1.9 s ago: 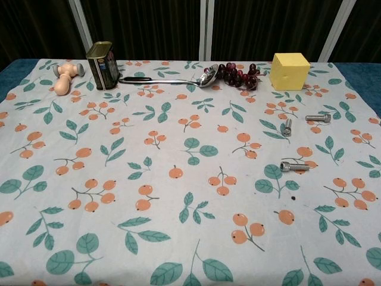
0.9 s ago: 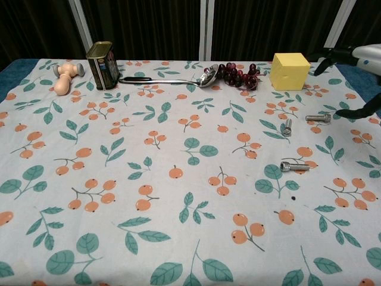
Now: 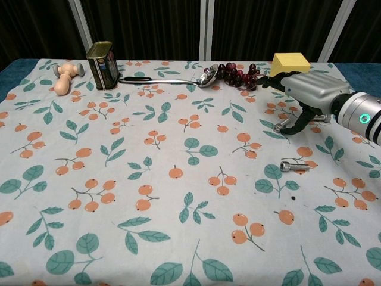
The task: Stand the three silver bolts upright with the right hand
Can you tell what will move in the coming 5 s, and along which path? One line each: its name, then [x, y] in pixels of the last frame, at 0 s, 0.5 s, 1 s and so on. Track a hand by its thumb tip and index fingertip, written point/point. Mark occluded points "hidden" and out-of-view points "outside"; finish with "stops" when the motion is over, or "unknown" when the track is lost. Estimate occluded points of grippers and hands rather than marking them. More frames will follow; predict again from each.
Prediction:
silver bolt: [282, 125] [274, 119] [274, 119] [274, 119] [274, 118] [276, 113] [276, 107] stops
right robot hand: [282, 131]/[258, 83] [269, 121]/[251, 85] [280, 121]/[267, 101] [284, 121]/[277, 112] [282, 119]/[276, 112] [284, 109]/[278, 106] [283, 102]/[276, 99] [280, 100]/[273, 97] [280, 101]/[270, 97] [291, 100]/[273, 89] [328, 107]/[316, 88]

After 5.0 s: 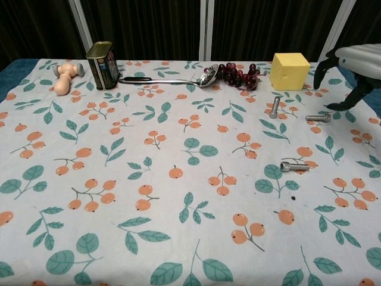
silver bolt: [318, 119] [318, 119] [318, 119] [318, 118] [320, 113] [317, 112] stops
right robot hand: [328, 107]/[316, 88] [320, 119]/[313, 107] [312, 122]/[307, 113] [313, 122]/[308, 116] [316, 114]/[311, 110] [318, 110]/[313, 105] [318, 109]/[313, 104] [319, 108]/[314, 104] [322, 103]/[313, 97] [329, 82]/[315, 64] [323, 129]/[308, 113]

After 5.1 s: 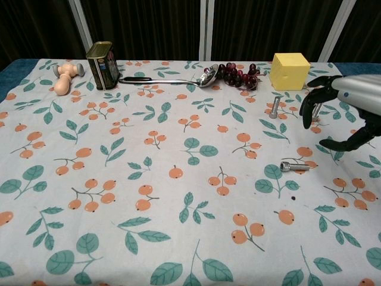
silver bolt: [294, 167] [294, 167] [294, 167] [293, 168] [292, 167] [292, 153] [290, 137] [286, 141] [287, 142] stops
right robot hand: [321, 142]/[307, 127] [307, 166]/[299, 154] [307, 170]/[301, 161] [305, 169]/[298, 162] [303, 166]/[296, 160] [302, 150]/[294, 145] [297, 132]/[288, 129] [291, 136]/[282, 132] [292, 137]/[282, 132] [299, 134]/[281, 124] [305, 119]/[277, 93]

